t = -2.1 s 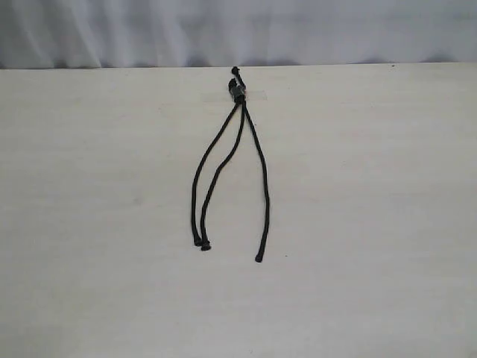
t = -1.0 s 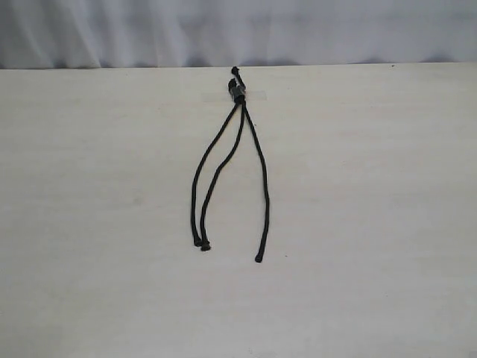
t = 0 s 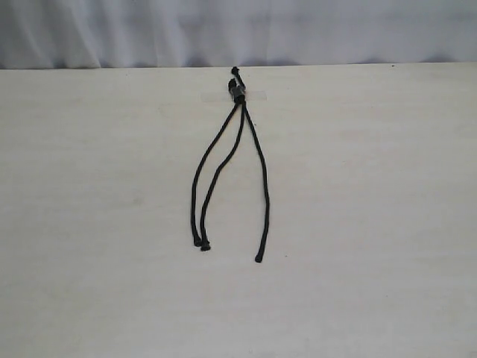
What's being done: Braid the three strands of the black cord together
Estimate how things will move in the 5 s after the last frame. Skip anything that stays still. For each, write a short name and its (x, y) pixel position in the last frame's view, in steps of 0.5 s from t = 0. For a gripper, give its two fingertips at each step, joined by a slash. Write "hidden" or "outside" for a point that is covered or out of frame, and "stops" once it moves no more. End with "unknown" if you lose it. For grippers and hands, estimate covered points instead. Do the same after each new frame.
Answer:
robot's left gripper: outside outside (130, 114)/(131, 114) (208, 151)/(226, 162) (211, 162)/(235, 183) (212, 181)/(226, 193) (225, 190)/(228, 193) (214, 155)/(214, 155) (227, 193)/(245, 206) (219, 179)/(237, 192) (226, 191)/(227, 191)
robot's right gripper: outside (327, 32)/(330, 31) (344, 121)/(346, 120) (341, 117)/(343, 117) (339, 115)/(341, 115) (338, 114)/(341, 114) (337, 114)/(340, 114) (337, 112)/(340, 112) (335, 118)/(337, 118) stops

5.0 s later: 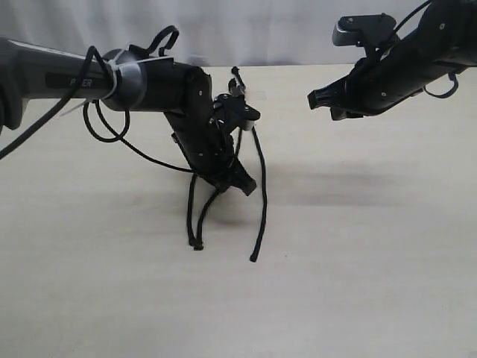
black three-strand cord: (230, 166) (220, 155) (216, 157) (214, 159) (218, 158) (221, 158) (231, 155) (236, 157) (240, 158) (246, 156) (250, 157)
robot's left gripper: (226, 191)/(227, 191) (172, 124)/(173, 124) (144, 145)/(156, 151) (160, 129)/(161, 129) (84, 14)/(84, 14) (83, 11)/(83, 11) stops
robot's right gripper: (334, 116)/(337, 116) (334, 115)/(336, 115) (334, 115)/(336, 115) (283, 127)/(304, 123) (184, 224)/(207, 207) (211, 204)/(214, 202) (302, 142)/(304, 141) (315, 180)/(317, 179) (315, 156)/(317, 155) (357, 136)/(360, 135) (338, 146)/(368, 144)

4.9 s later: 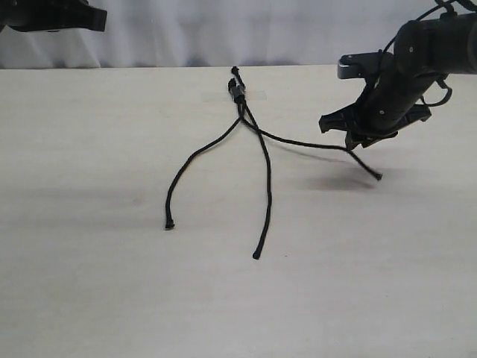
black three-strand cord: (250, 157) (250, 160) (239, 158) stops
robot's left gripper: (84, 11)/(85, 11) (84, 11)/(85, 11) (85, 11)/(86, 11) (88, 20)/(88, 20) (175, 84)/(194, 95) (228, 173)/(246, 188) (230, 194)/(245, 210) (238, 198)/(252, 216) (228, 183)/(244, 197) (238, 198)/(241, 201) (230, 196)/(246, 211)
robot's right gripper: (349, 147)/(361, 146) (271, 182)/(282, 177) (240, 213)/(250, 206) (250, 168)/(262, 161) (308, 156)/(340, 147) (320, 158)/(352, 150) stops

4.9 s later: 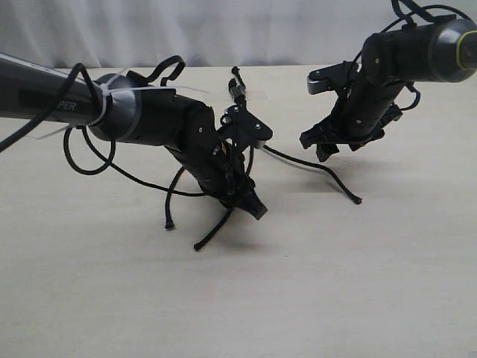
black three-strand cord: (238, 159) (233, 157) (227, 147) (235, 153) (242, 159) (238, 160) (234, 161) (230, 162) (231, 161) (233, 154) (224, 160)
robot's left gripper: (231, 194)/(247, 209) (236, 205)/(237, 205) (183, 151)/(184, 151) (175, 174)/(176, 174) (213, 172)/(214, 172) (179, 172)/(193, 181) (177, 134)/(185, 139) (114, 34)/(114, 34) (110, 28)/(110, 28) stops
robot's right gripper: (320, 158)/(351, 150) (319, 158)/(350, 150) (319, 158)/(350, 150) (319, 158)/(350, 150) (319, 158)/(350, 150) (319, 158)/(350, 150) (300, 156)/(331, 145) (229, 217)/(258, 195) (233, 231)/(237, 227) (277, 153)/(279, 150) (291, 176)/(292, 174)

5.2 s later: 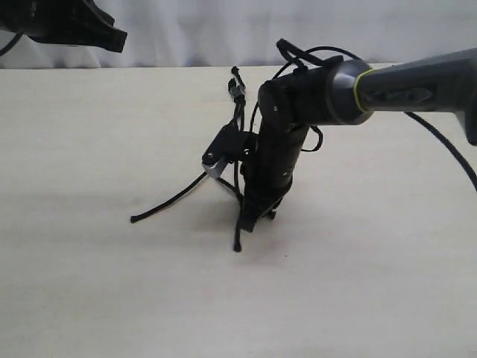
black three-strand cord: (220, 163) (230, 154) (247, 152) (259, 154) (252, 161) (223, 164) (223, 162) (218, 165) (215, 164) (221, 164) (226, 163)
robot's right gripper: (262, 209)/(263, 207) (295, 153)/(297, 151) (309, 93)/(311, 92) (313, 141)/(315, 139) (319, 180)/(321, 178) (266, 210)/(268, 208) (265, 194)/(267, 192) (248, 211)/(249, 209) (249, 164)/(251, 162) (293, 174)/(295, 173) (291, 146)/(319, 130)

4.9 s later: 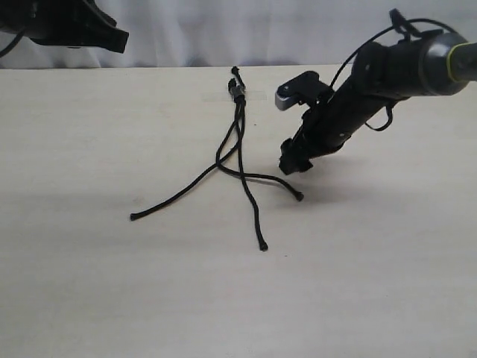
robot's left gripper: (112, 31)/(112, 31) outside outside outside outside outside outside stops
robot's right gripper: (283, 170)/(313, 151) (392, 32)/(396, 31) outside outside outside outside outside outside outside (469, 197)/(473, 197) outside

